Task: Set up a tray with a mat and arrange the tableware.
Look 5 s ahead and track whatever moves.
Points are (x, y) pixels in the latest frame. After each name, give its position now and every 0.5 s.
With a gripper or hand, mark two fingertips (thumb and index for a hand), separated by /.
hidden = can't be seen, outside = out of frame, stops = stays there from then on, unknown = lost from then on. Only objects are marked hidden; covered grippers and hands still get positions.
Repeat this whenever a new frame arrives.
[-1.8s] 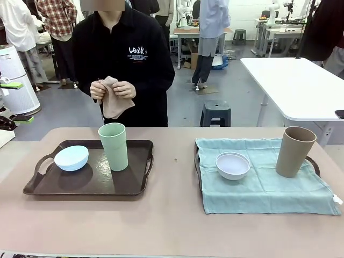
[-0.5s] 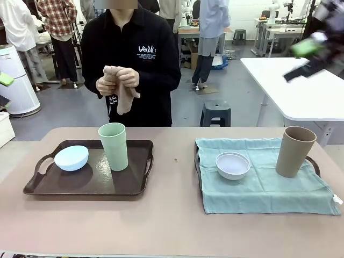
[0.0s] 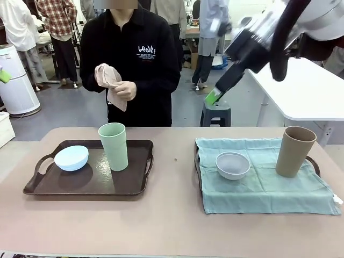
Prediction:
beige cloth mat: (111, 85) (110, 83) (111, 84) (112, 85) (113, 87) (115, 89) (117, 90) (120, 89) (120, 83) (126, 92) (128, 94)
hand on the left: (101, 71)/(105, 77) (102, 69)/(106, 75) (102, 70)/(106, 75) (102, 70)/(106, 75) (104, 70)/(107, 75) (107, 70)/(109, 75) (107, 70)/(107, 76) (97, 74)/(94, 80) (84, 69)/(86, 75) (102, 85)/(100, 92) (118, 67)/(121, 72)
hand on the right: (116, 83)/(113, 88) (118, 75)/(114, 80) (116, 71)/(113, 75) (114, 67)/(111, 70) (116, 68)/(112, 71) (118, 71)/(114, 74) (124, 72)/(120, 76) (142, 67)/(140, 70) (149, 58)/(146, 61) (130, 52)/(127, 56) (118, 58)/(115, 62)
robot's left gripper: (7, 81)/outside (12, 88)/outside (43, 103)/(15, 102) (44, 99)/(16, 98) (42, 116)/(14, 118) (42, 119)/(15, 120) (50, 141)/(25, 143) (53, 155)/(30, 155) (59, 159)/(36, 159) (66, 156)/(44, 156) (70, 159)/(49, 161)
robot's right gripper: (215, 100)/(209, 102) (227, 96)/(221, 100) (173, 112)/(166, 129) (171, 110)/(165, 126) (139, 128)/(137, 140) (142, 132)/(140, 142) (137, 140)/(136, 151) (129, 138)/(127, 150) (124, 140)/(122, 153) (120, 138)/(119, 151) (118, 139)/(116, 152)

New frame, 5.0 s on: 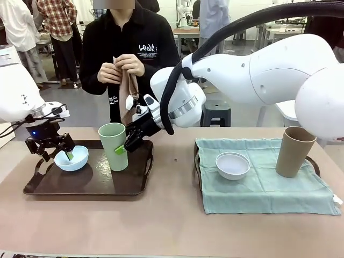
light blue bowl: (71, 158) (71, 158) (74, 157) (75, 151) (70, 121) (67, 105) stops
green cup: (114, 146) (113, 145) (113, 145) (111, 141) (108, 109) (110, 86) (110, 83) stops
beige cloth mat: (128, 94) (119, 97) (120, 96) (122, 97) (120, 100) (118, 100) (118, 109) (105, 131) (88, 154) (86, 174) (86, 177)
hand on the left: (118, 67)/(121, 72) (112, 65)/(114, 71) (115, 64)/(117, 70) (117, 65)/(119, 71) (107, 66)/(107, 72) (78, 71)/(78, 77) (66, 83)/(64, 89) (41, 112)/(41, 118) (13, 146)/(14, 151) (24, 157)/(21, 165) (59, 142)/(50, 151)
hand on the right: (118, 58)/(115, 62) (124, 58)/(120, 63) (124, 67)/(126, 73) (123, 68)/(124, 75) (128, 69)/(128, 75) (149, 74)/(152, 77) (156, 95)/(161, 98) (150, 121)/(152, 126) (141, 147)/(139, 154) (143, 155)/(147, 165) (150, 144)/(156, 148)
robot's left gripper: (70, 159)/(49, 161) (70, 161)/(56, 162) (65, 161)/(63, 161) (65, 158)/(64, 158) (58, 122)/(57, 122) (52, 101)/(51, 101) (54, 107)/(53, 107) stops
robot's right gripper: (118, 139)/(116, 152) (115, 142)/(114, 150) (113, 146)/(113, 148) (115, 139)/(114, 150) (111, 99)/(110, 114) (118, 76)/(117, 93) (115, 77)/(114, 94) stops

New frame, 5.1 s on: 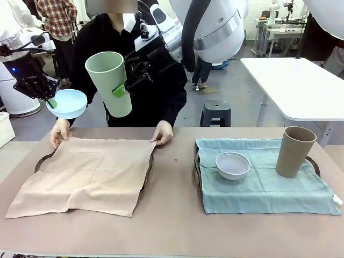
light blue bowl: (67, 104) (67, 104) (67, 105) (67, 112) (70, 141) (76, 146) (83, 152) (87, 151) (88, 154) stops
green cup: (110, 83) (110, 83) (110, 84) (113, 90) (122, 118) (122, 126) (121, 134) (124, 142) (125, 142) (128, 146) (130, 146)
hand on the left: (67, 138)/(57, 147) (66, 135)/(61, 137) (82, 118)/(81, 121) (95, 103)/(98, 107) (96, 101)/(99, 105) (106, 97)/(109, 101) (117, 93)/(120, 97) (127, 91)/(128, 95) (133, 96)/(134, 100) outside outside
hand on the right: (152, 141)/(157, 144) (154, 137)/(156, 139) (147, 118)/(147, 121) (140, 104)/(140, 107) (140, 104)/(139, 107) (145, 100)/(144, 104) (150, 97)/(149, 101) (156, 95)/(155, 98) (152, 95)/(152, 99) outside outside
robot's left gripper: (54, 106)/(53, 106) (54, 106)/(53, 106) (54, 106)/(53, 106) (54, 113)/(53, 113) (56, 141)/(55, 141) (59, 142)/(58, 142) (73, 155)/(72, 155) (76, 153)/(75, 153) (80, 156)/(75, 157) (85, 156)/(71, 156) (84, 150)/(66, 151)
robot's right gripper: (115, 76)/(114, 94) (115, 76)/(114, 94) (115, 76)/(114, 94) (117, 81)/(117, 97) (125, 109)/(126, 124) (124, 122)/(126, 136) (121, 126)/(124, 141) (125, 136)/(128, 150) (126, 135)/(129, 150) (128, 134)/(130, 149) (131, 137)/(132, 150)

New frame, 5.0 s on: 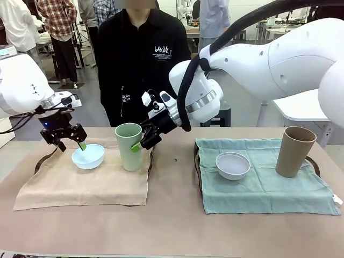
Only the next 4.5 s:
robot's left gripper: (84, 150)/(66, 151) (75, 137)/(54, 139) (72, 130)/(51, 131) (81, 113)/(59, 112) (79, 116)/(57, 116) (79, 116)/(57, 115) (87, 116)/(70, 117) (85, 112)/(68, 115) (26, 61)/(31, 90) (42, 86)/(48, 116)
robot's right gripper: (131, 137)/(132, 150) (146, 136)/(143, 146) (157, 131)/(152, 141) (184, 116)/(166, 128) (181, 117)/(164, 127) (178, 116)/(161, 127) (244, 114)/(220, 120) (278, 110)/(250, 113) (320, 121)/(305, 96) (316, 101)/(321, 65)

